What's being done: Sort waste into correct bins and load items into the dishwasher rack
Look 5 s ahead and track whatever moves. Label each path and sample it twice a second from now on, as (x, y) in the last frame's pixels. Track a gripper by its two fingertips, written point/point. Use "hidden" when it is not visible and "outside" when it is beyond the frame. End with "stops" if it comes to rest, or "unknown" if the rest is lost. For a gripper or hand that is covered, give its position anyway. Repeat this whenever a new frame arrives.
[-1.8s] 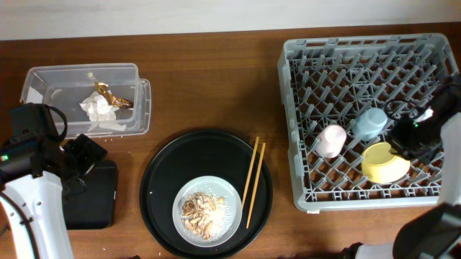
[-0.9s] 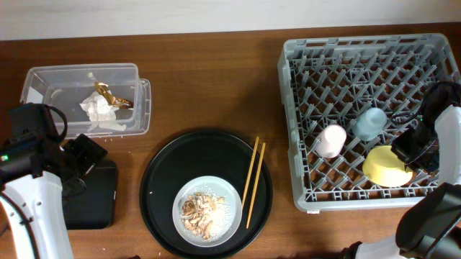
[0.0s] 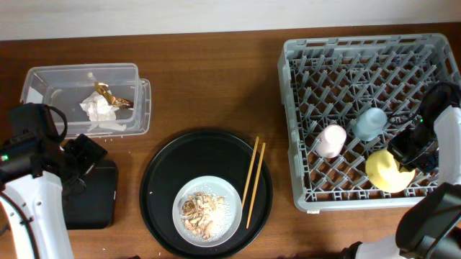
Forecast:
wooden chopstick: (250, 174) (250, 174) (250, 174) (250, 174) (250, 174) (250, 171) (249, 167) (304, 99) (307, 88) (295, 100) (294, 100)
robot's right gripper: (401, 171)/(401, 171) (338, 136)/(364, 148) (249, 162)/(269, 162) (247, 162)/(260, 164) (243, 161)/(255, 163) (244, 167)/(255, 169) (249, 168)/(250, 168) (318, 76)/(319, 76) (302, 80)/(311, 79) (293, 87)/(315, 85) (247, 151)/(269, 151)

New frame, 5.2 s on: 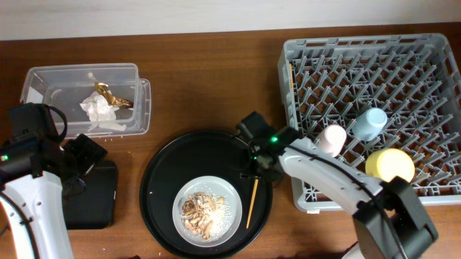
wooden chopstick: (256, 186) (249, 186) (257, 173) (316, 76) (310, 87) (304, 97) (302, 101) stops
robot's left gripper: (69, 191)/(98, 156) (69, 191)/(98, 156) (69, 191)/(98, 156) (69, 191)/(98, 156) (69, 191)/(98, 156) (69, 191)/(98, 156) (69, 191)/(98, 156) (69, 190)/(97, 155) (138, 175)/(169, 153) (232, 201)/(253, 200) (231, 206)/(247, 205)
robot's right gripper: (245, 172)/(259, 174) (248, 179)/(260, 181) (258, 167)/(259, 167) (314, 73)/(315, 73) (295, 82)/(330, 83) (356, 127)/(404, 133) (374, 118)/(409, 141) (438, 145)/outside stops

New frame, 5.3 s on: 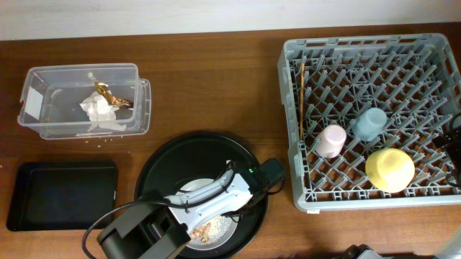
light grey plate: (204, 214) (202, 213) (184, 205) (141, 181) (83, 164) (81, 165) (63, 163) (71, 169) (125, 173) (180, 176) (196, 195)
food scraps and rice: (200, 217) (198, 217) (179, 209) (135, 184) (84, 177) (83, 186) (74, 202) stops
robot's left gripper: (233, 209)/(243, 208) (235, 209)/(241, 208) (224, 203)/(224, 203) (183, 172)/(183, 172) (115, 140)/(115, 140) (84, 138)/(84, 138) (50, 142)/(50, 142) (44, 151)/(44, 151) (48, 160)/(48, 160) (199, 157)/(199, 157) (227, 193)/(241, 194)

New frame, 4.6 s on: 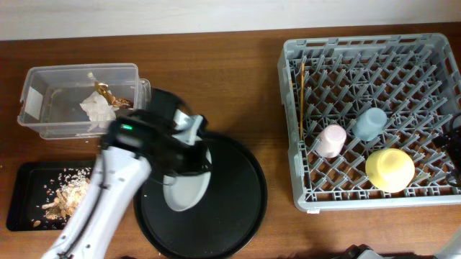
light grey plate: (187, 177) (197, 196) (205, 198) (206, 198) (205, 199) (204, 199) (212, 179) (230, 152) (307, 88) (320, 65) (315, 63)
robot's left gripper: (209, 164)/(209, 164) (227, 194)/(243, 195) (100, 188)/(134, 159) (93, 184)/(125, 152) stops
robot's right gripper: (437, 144)/(460, 182) (437, 144)/(460, 182) (437, 144)/(460, 182) (316, 130)/(341, 139) (222, 179)/(249, 170) (220, 193)/(235, 186) (233, 190)/(233, 190) (264, 146)/(264, 146) (353, 97)/(353, 97) (348, 85)/(348, 85) (341, 86)/(341, 86)

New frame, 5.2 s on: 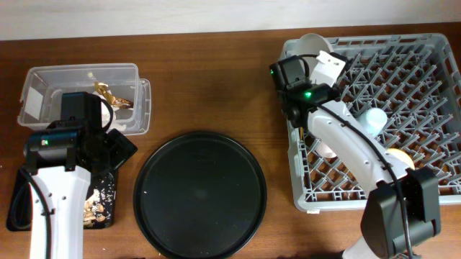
light grey plate: (314, 65) (331, 71) (331, 74) (326, 74) (322, 71) (320, 70) (317, 72) (315, 73) (312, 73) (312, 106) (318, 156)
robot's right gripper: (334, 86)/(334, 86) (308, 83)/(330, 92) (301, 72)/(301, 72) (297, 81)/(297, 81) (303, 92)/(303, 92) (301, 96)/(301, 97) (294, 99)/(294, 99) (331, 64)/(344, 70) (330, 66)/(339, 73) (316, 65)/(325, 69) (306, 73)/(314, 77)

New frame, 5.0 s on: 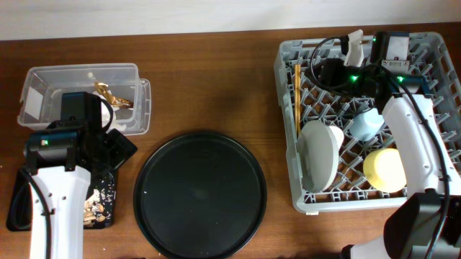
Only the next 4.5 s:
light grey plate: (318, 156) (320, 169) stops
robot's right gripper: (306, 73)/(314, 77) (328, 80)/(340, 84) (364, 158)/(380, 163) (355, 220)/(399, 227) (355, 220)/(399, 227) (331, 182)/(369, 180) (317, 175)/(353, 170) (314, 172)/(348, 167) (316, 159)/(352, 154) (318, 158)/(354, 154)

